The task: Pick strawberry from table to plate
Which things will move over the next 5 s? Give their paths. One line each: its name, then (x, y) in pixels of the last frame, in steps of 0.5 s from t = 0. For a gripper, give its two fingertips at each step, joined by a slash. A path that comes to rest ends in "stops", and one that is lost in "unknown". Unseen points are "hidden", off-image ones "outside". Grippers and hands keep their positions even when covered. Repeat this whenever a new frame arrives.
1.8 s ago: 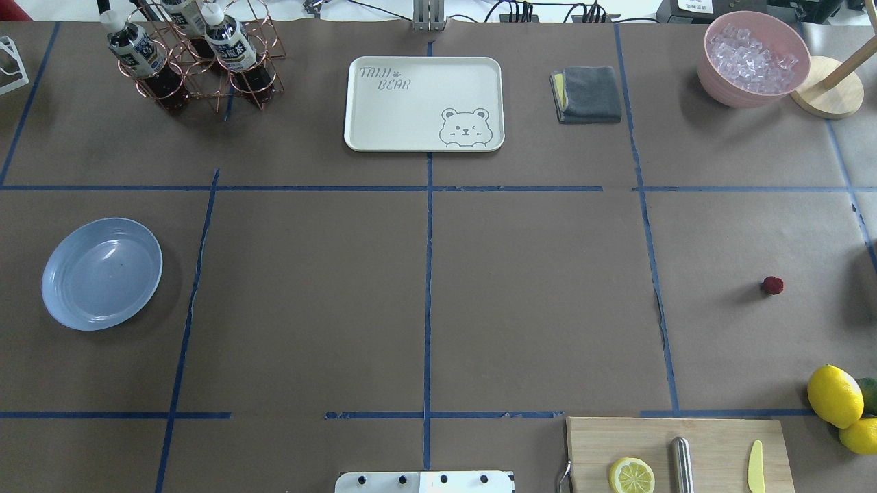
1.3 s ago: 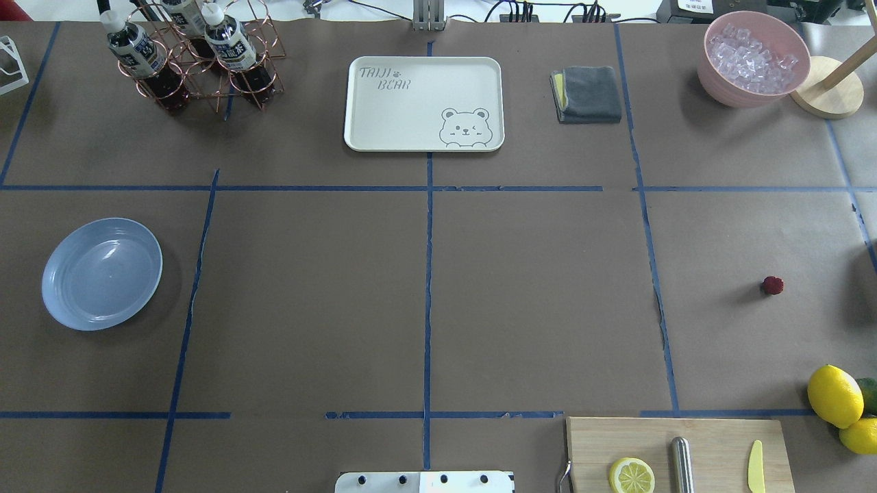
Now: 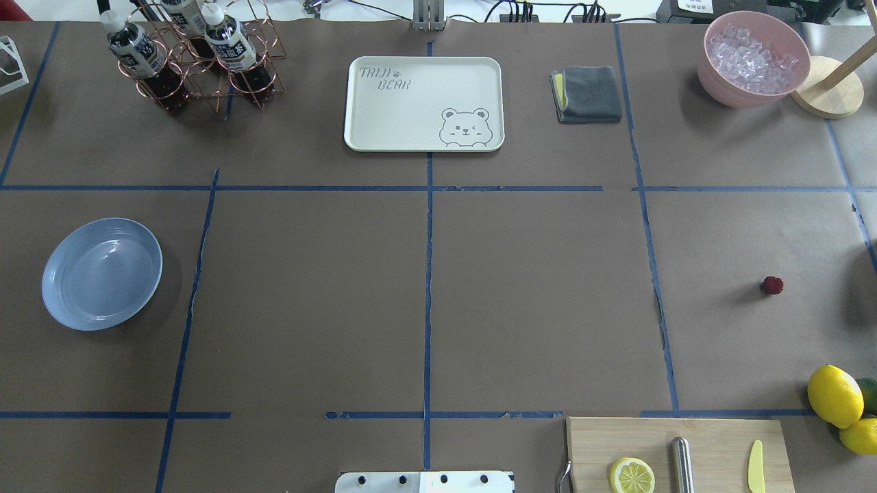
blue plate: (103, 274) (103, 274) (103, 274) (103, 274) (161, 256) (259, 226) (358, 201) (429, 262) (429, 273) stops
robot's left gripper: outside outside (23, 227)/(47, 230) (46, 256)/(66, 260) (65, 256)/(67, 257) (152, 198)/(154, 198) (317, 205)/(318, 205) (373, 260)/(375, 260) (372, 269)/(374, 268) (345, 258)/(375, 258) (175, 154)/(227, 171)

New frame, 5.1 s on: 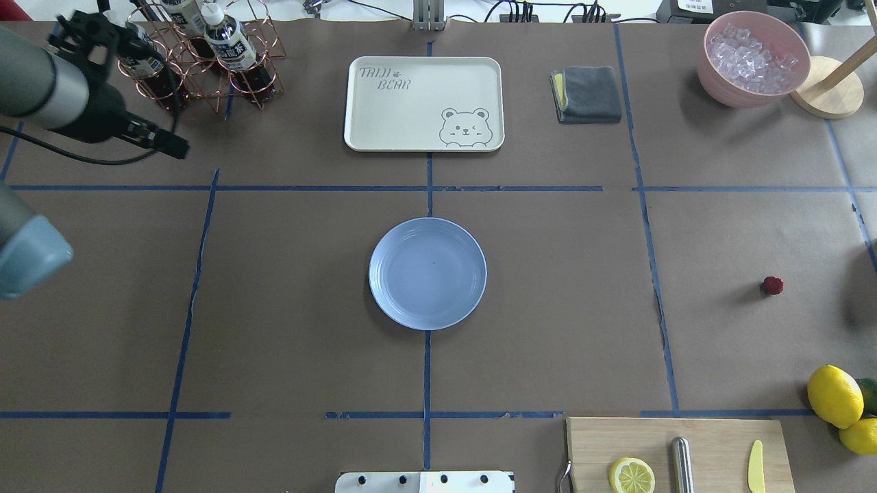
red strawberry: (773, 285) (773, 285) (773, 285) (773, 285) (773, 285) hidden hidden (540, 219) hidden hidden hidden
robot's left gripper: (123, 126)/(176, 149) outside outside outside outside outside outside stops
robot's right gripper: outside (821, 153)/(861, 138) (772, 191)/(815, 179) (762, 251)/(809, 240) (752, 281)/(792, 269) (756, 284)/(772, 279) (717, 261)/(732, 256) (584, 215)/(601, 211) (451, 229)/(469, 227) (419, 253)/(437, 251) (420, 262)/(437, 260)

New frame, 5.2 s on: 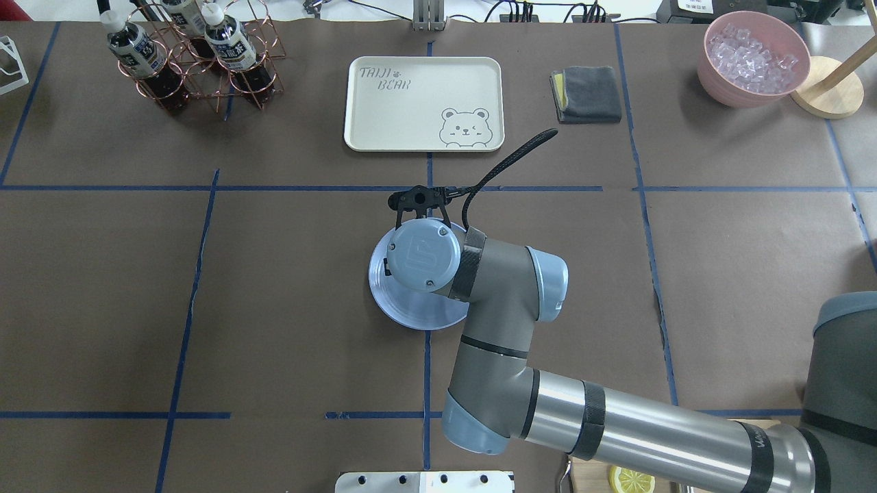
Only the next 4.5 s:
robot's right gripper: (419, 265)/(436, 263) (419, 272)/(437, 270) (413, 242)/(463, 237) (543, 146)/(592, 133) (750, 102)/(799, 82) outside outside outside stops

